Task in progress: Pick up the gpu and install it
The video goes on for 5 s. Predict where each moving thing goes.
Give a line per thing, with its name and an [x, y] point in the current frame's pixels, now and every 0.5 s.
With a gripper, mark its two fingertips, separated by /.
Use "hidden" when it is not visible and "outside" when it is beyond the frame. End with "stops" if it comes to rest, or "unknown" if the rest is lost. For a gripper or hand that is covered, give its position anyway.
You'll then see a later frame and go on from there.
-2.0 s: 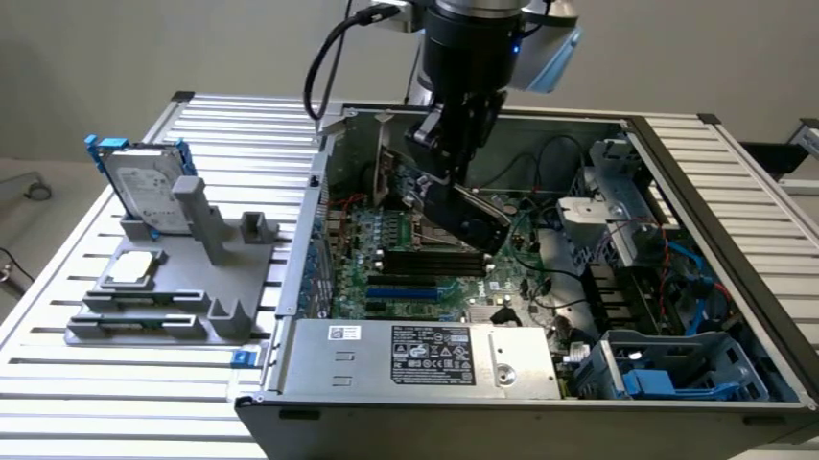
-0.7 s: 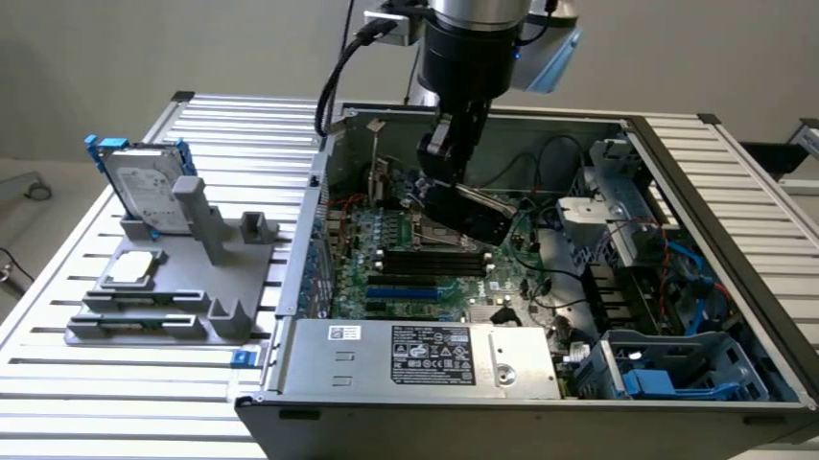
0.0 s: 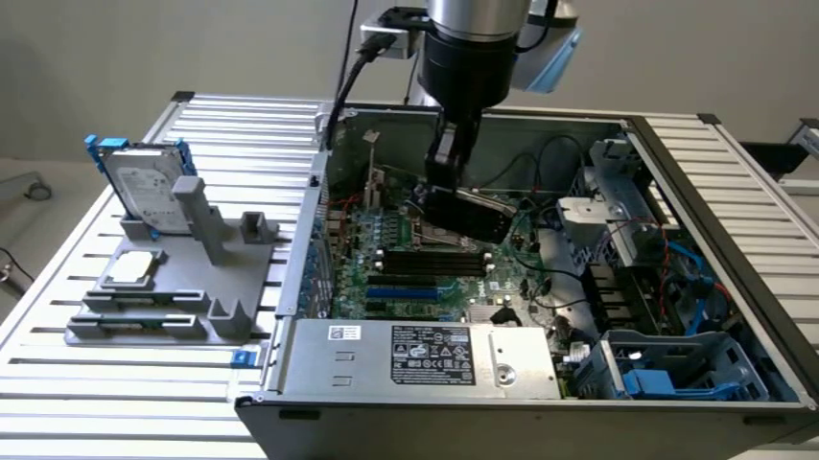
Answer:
black graphics card: [443, 206] [442, 207] [440, 210] [437, 214] [434, 217] [431, 222] [428, 228] [424, 234] [420, 240] [417, 244] [414, 248]
gripper: [449, 191]/[445, 201] [448, 194]/[445, 204] [446, 197]/[446, 207] [445, 201]/[446, 211] [441, 207]/[443, 217] [428, 211]/[429, 222] [425, 215]/[426, 226] [426, 224]/[427, 235] [424, 230]/[425, 241] [422, 234]/[423, 246] [419, 238]/[420, 249]

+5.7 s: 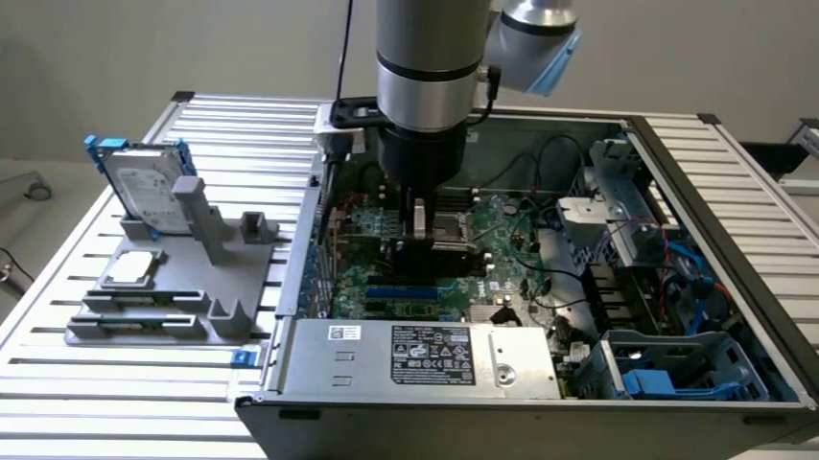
black graphics card: [409, 254] [407, 257] [407, 259] [406, 261] [406, 264] [406, 266] [404, 268] stops
gripper: [413, 243]/[414, 254] [412, 245]/[413, 257] [412, 248]/[413, 259] [411, 250]/[411, 262] [410, 252]/[411, 264] [410, 254]/[411, 266] [409, 257]/[410, 268] stops

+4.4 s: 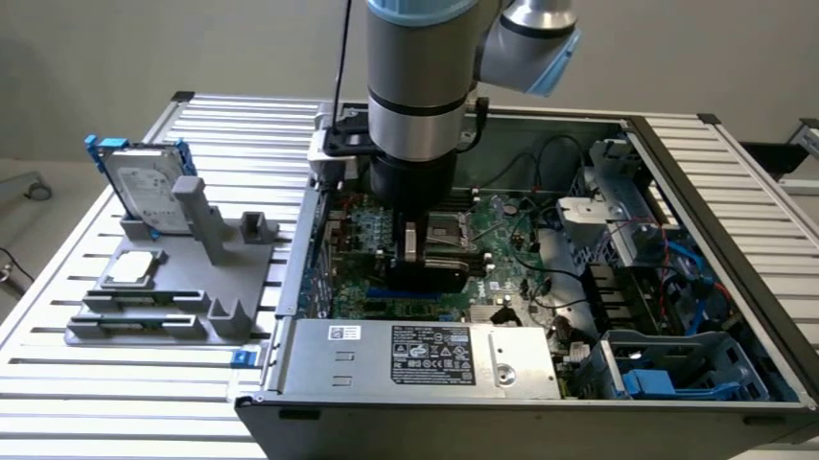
gripper: [408, 260]/[408, 272] [407, 262]/[407, 273] [406, 263]/[406, 275] [405, 265]/[405, 276] [405, 265]/[405, 277] [405, 261]/[405, 278] [405, 254]/[405, 276] [405, 245]/[406, 266] [406, 249]/[406, 258] stops

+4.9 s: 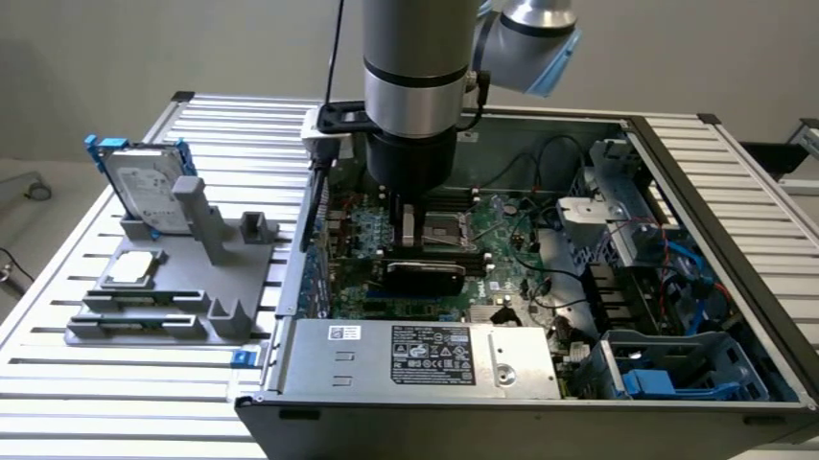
gripper: [406, 253]/[406, 253] [406, 253]/[406, 253] [406, 252]/[406, 253] [405, 251]/[405, 252] [403, 256]/[403, 256] [402, 258]/[402, 258] [401, 259]/[401, 259] [401, 260]/[401, 260] [401, 256]/[401, 256] [399, 246]/[399, 246] [384, 245]/[384, 245]

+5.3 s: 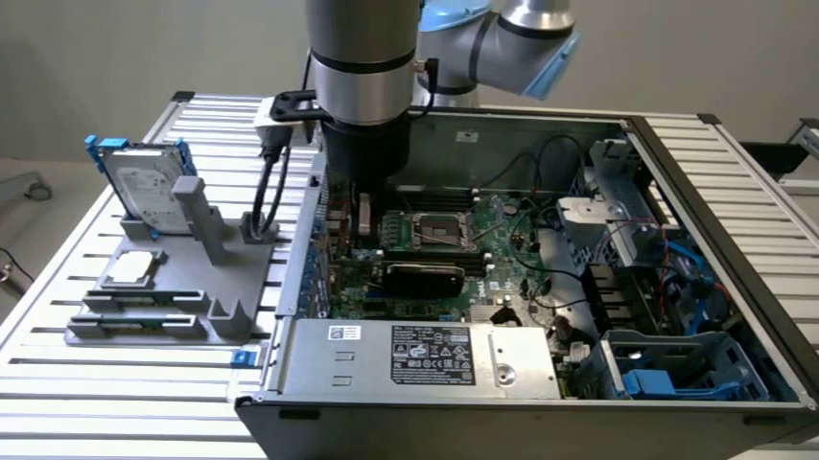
gripper: [373, 245]/[373, 245] [359, 245]/[359, 245] [350, 243]/[350, 243] [347, 243]/[347, 243] stops

